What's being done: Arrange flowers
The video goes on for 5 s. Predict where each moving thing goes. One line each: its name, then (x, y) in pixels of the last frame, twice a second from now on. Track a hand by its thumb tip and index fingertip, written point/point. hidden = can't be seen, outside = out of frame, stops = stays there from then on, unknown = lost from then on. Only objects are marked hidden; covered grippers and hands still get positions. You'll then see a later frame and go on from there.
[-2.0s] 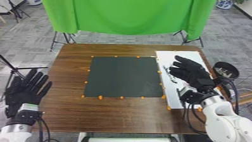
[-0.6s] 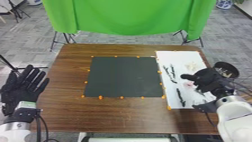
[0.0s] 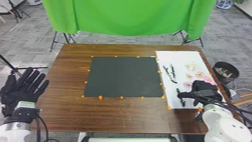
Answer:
small green sprig: (181, 97) (181, 97) (179, 95) (177, 91) (174, 87) (154, 78) (119, 70) (111, 82) (106, 89) stops
left robot hand: (12, 75)/(30, 68) (10, 77)/(29, 69) (7, 78)/(27, 70) (5, 80)/(23, 71) (2, 81)/(20, 72) (1, 83)/(18, 74) (13, 75)/(29, 70) (25, 73)/(40, 68) (34, 74)/(48, 69) (40, 73)/(53, 69) (41, 72)/(55, 68)
right robot hand: (178, 96)/(193, 85) (176, 99)/(188, 88) (175, 98)/(183, 89) (174, 95)/(178, 88) (173, 92)/(174, 88) (155, 83)/(153, 80) (121, 73)/(120, 69) (112, 84)/(111, 79) (107, 89)/(106, 85) (106, 89)/(105, 84) (106, 88)/(106, 81)

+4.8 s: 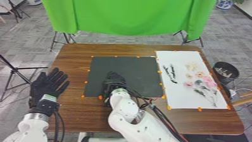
branched green sprig with buds: (207, 94) (207, 94) hidden (207, 94) (208, 94) (207, 92) (202, 86) (183, 74) (150, 73) (132, 76) (127, 80)
left robot hand: (43, 73)/(57, 68) (38, 72)/(53, 68) (22, 75)/(38, 69) (15, 77)/(31, 70) (15, 79)/(31, 72) (15, 80)/(31, 73) (14, 81)/(30, 73) (13, 81)/(29, 74) (19, 83)/(35, 76) (26, 81)/(41, 75) (28, 77)/(43, 72)
right robot hand: (106, 88)/(105, 82) (107, 88)/(107, 78) (164, 79)/(158, 71) (201, 86)/(193, 80) (210, 96)/(204, 93) (209, 96)/(202, 93) (206, 91)/(197, 84) (190, 82)/(180, 71) (157, 79)/(148, 71) (138, 82)/(131, 76) (131, 86)/(126, 81)

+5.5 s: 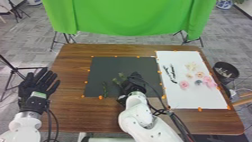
forked dark green sprig: (171, 74) (171, 74) (171, 74) (171, 74) (171, 74) (170, 78) (164, 81) (153, 74) (138, 87) (144, 85) (144, 86)
left robot hand: (31, 73)/(46, 68) (28, 75)/(43, 70) (26, 77)/(41, 71) (27, 77)/(42, 71) (36, 73)/(50, 67) (37, 69)/(52, 63) (34, 73)/(49, 68) (31, 77)/(47, 71) (37, 75)/(52, 69) (40, 75)/(55, 70) (38, 78)/(53, 73)
right robot hand: (125, 90)/(122, 85) (125, 88)/(122, 82) (125, 87)/(122, 79) (145, 81)/(140, 74) (170, 77)/(166, 73) (169, 82)/(166, 76) (168, 86)/(163, 79) (162, 84)/(155, 77) (143, 89)/(141, 82) (145, 90)/(143, 85) (151, 90)/(149, 84)

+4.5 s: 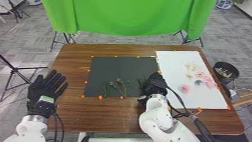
round pink flower: (184, 89) (184, 89) (184, 89) (184, 89) (184, 89) (184, 89) (185, 89) (185, 90) (173, 82) (127, 74) hidden
left robot hand: (40, 75)/(55, 70) (38, 78)/(53, 73) (36, 81)/(50, 76) (35, 83)/(49, 77) (36, 83)/(50, 78) (35, 83)/(50, 78) (38, 82)/(53, 76) (41, 80)/(55, 75) (39, 78)/(53, 73) (32, 79)/(47, 74) (34, 76)/(48, 72)
right robot hand: (145, 90)/(143, 85) (151, 90)/(149, 84) (157, 90)/(155, 83) (154, 95)/(153, 87) (151, 96)/(152, 89) (178, 88)/(174, 79) (182, 90)/(178, 84) (186, 93)/(181, 90) (178, 87)/(170, 83) (134, 78)/(126, 75) (116, 79)/(109, 76)

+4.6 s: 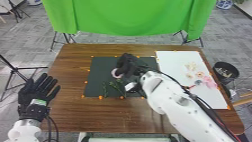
round pink flower: (117, 73) hidden hidden hidden hidden hidden hidden (99, 84) stops
left robot hand: (31, 79)/(45, 74) (35, 76)/(49, 71) (39, 73)/(52, 68) (43, 70)/(54, 66) (43, 70)/(54, 66) (43, 70)/(54, 66) (39, 70)/(52, 66) (22, 71)/(42, 66) (14, 77)/(35, 71) (15, 75)/(35, 69) (20, 74)/(40, 69)
right robot hand: (124, 76)/(116, 73) (114, 80)/(108, 76) (104, 84)/(100, 80) (96, 87)/(93, 82) (97, 84)/(94, 78) (97, 85)/(94, 79) (104, 81)/(101, 73) (137, 63)/(143, 49) (198, 81)/(191, 78) (200, 84)/(197, 84) (187, 80)/(184, 80)

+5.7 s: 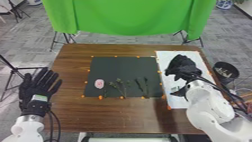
small blue-grey flower: (167, 73) (122, 69) hidden hidden hidden hidden hidden hidden hidden hidden (106, 78)
left robot hand: (28, 74)/(46, 68) (35, 75)/(52, 70) (41, 72)/(57, 67) (38, 66)/(54, 62) (42, 65)/(57, 61) (44, 65)/(59, 61) (44, 64)/(59, 60) (44, 64)/(59, 59) (45, 64)/(60, 59) (42, 64)/(59, 59) (36, 63)/(54, 59)
right robot hand: (169, 75)/(166, 73) (126, 72)/(122, 70) (110, 74)/(108, 71) (107, 78)/(104, 74) (106, 79)/(103, 76) (105, 80)/(103, 76) (105, 80)/(103, 76) (107, 79)/(104, 75) (107, 80)/(104, 76) (109, 75)/(106, 69) (116, 61)/(118, 52)

